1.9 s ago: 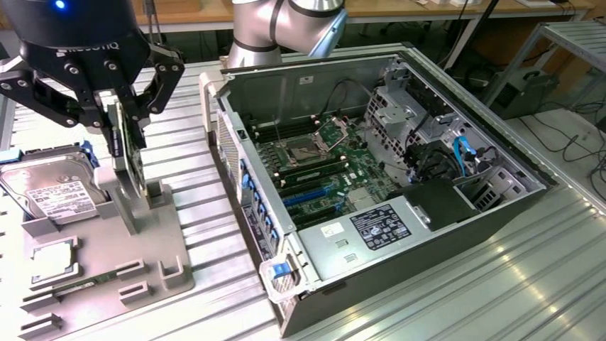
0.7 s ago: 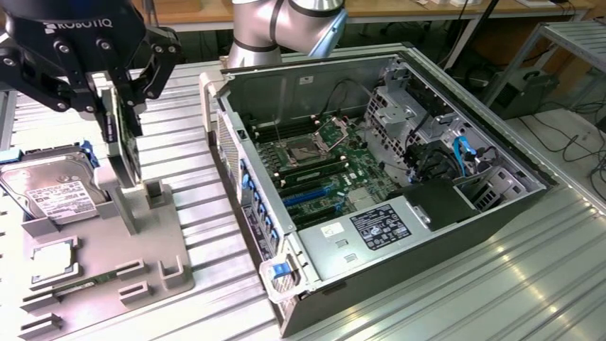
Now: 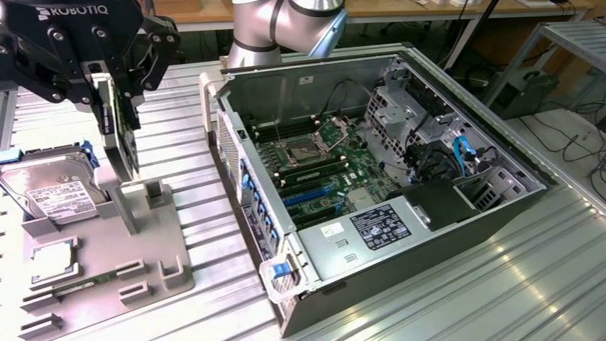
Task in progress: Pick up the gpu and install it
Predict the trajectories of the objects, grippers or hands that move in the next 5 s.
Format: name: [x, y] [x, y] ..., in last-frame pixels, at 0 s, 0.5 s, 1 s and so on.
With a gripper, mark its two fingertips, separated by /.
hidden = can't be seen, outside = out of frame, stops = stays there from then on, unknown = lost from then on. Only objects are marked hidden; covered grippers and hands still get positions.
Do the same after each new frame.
graphics card with black fan: [119, 129] [117, 122] [115, 117] [114, 114] [114, 114] [117, 113] [123, 112] [129, 112] [134, 111] [140, 110] [145, 109]
gripper: [132, 125]/[112, 128] [130, 119]/[109, 123] [129, 114]/[107, 117] [128, 111]/[106, 114] [128, 111]/[106, 114] [129, 111]/[108, 114] [139, 109]/[118, 112] [143, 108]/[122, 112] [147, 108]/[127, 111] [153, 107]/[132, 110] [157, 106]/[136, 109]

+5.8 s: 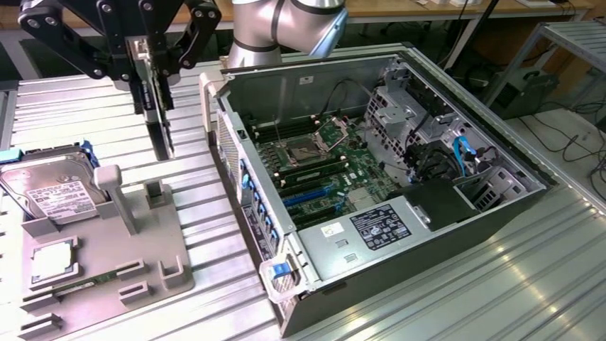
graphics card with black fan: [154, 108] [160, 107] [166, 106] [171, 105] [175, 104] [179, 103] [182, 102] [186, 102] [189, 101] [194, 101] [199, 100]
gripper: [165, 105]/[145, 108] [170, 104]/[151, 107] [175, 104]/[155, 107] [180, 103]/[160, 106] [184, 102]/[165, 105] [187, 102]/[168, 105] [190, 101]/[171, 104] [193, 101]/[174, 104] [196, 100]/[177, 103] [200, 100]/[182, 103] [204, 99]/[186, 102]

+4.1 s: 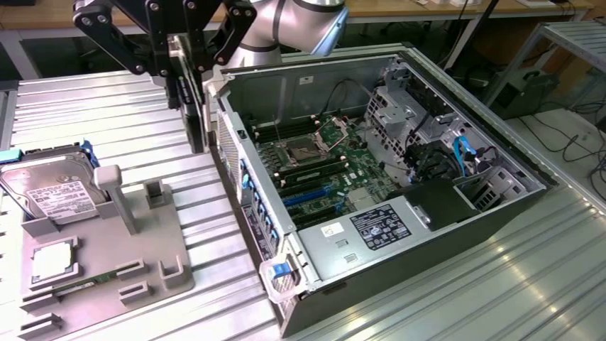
graphics card with black fan: [189, 101] [195, 100] [200, 99] [203, 99] [208, 98] [211, 98] [219, 96] [231, 94] [260, 89] [283, 85] [298, 83]
gripper: [197, 100]/[178, 103] [201, 99]/[183, 102] [205, 99]/[187, 102] [208, 98]/[190, 101] [214, 97]/[196, 100] [216, 97]/[198, 100] [219, 97]/[201, 99] [233, 95]/[215, 97] [258, 91]/[241, 93] [294, 86]/[279, 88] [308, 84]/[294, 86]

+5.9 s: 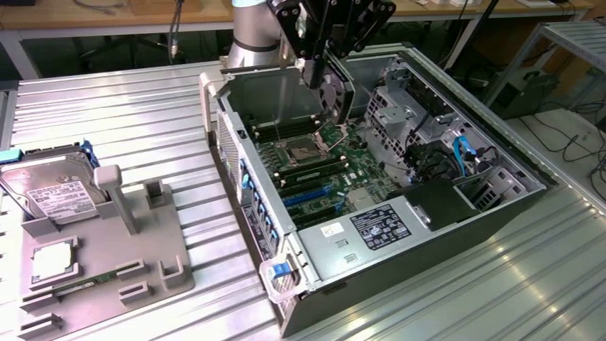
graphics card with black fan: [325, 80] [331, 78] [336, 77] [341, 76] [346, 75] [350, 75] [355, 74] [360, 73] [365, 72] [369, 72] [375, 70]
gripper: [324, 82]/[310, 84] [330, 81]/[317, 83] [336, 80]/[323, 82] [341, 79]/[328, 81] [345, 79]/[332, 81] [351, 78]/[339, 80] [356, 78]/[343, 80] [361, 77]/[348, 79] [366, 76]/[354, 78] [370, 76]/[358, 78] [376, 75]/[364, 77]

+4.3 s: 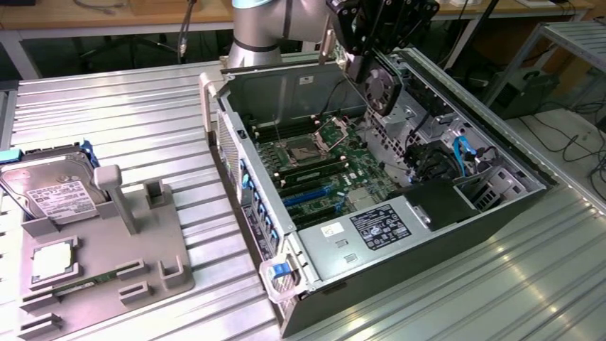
graphics card with black fan: [367, 72] [373, 71] [377, 70] stops
gripper: [369, 76]/[357, 78] [374, 75]/[362, 77] [378, 75]/[366, 77] stops

